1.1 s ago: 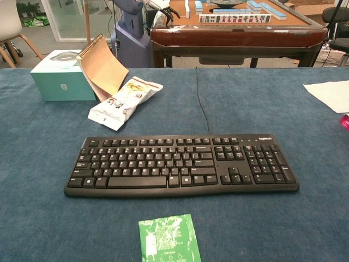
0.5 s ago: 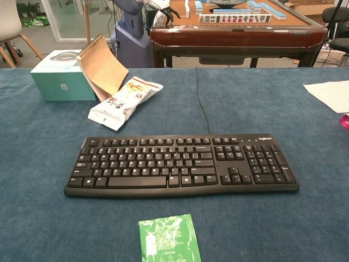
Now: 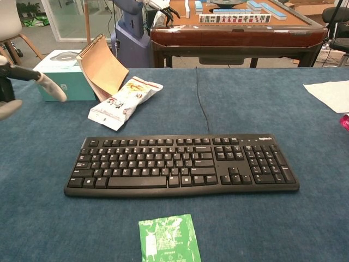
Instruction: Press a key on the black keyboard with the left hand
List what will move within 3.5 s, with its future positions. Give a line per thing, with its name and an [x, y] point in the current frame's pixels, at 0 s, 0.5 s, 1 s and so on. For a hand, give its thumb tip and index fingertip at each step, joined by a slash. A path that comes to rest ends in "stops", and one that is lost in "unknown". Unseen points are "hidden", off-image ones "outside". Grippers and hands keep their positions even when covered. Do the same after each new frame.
white and black five-fingered robot hand: [21, 102]/[64, 99] [65, 133]/[104, 133] [89, 154]/[125, 152] [92, 164]/[127, 162] [92, 165]/[125, 163] [83, 149]/[117, 145] [52, 103]/[87, 85] outside

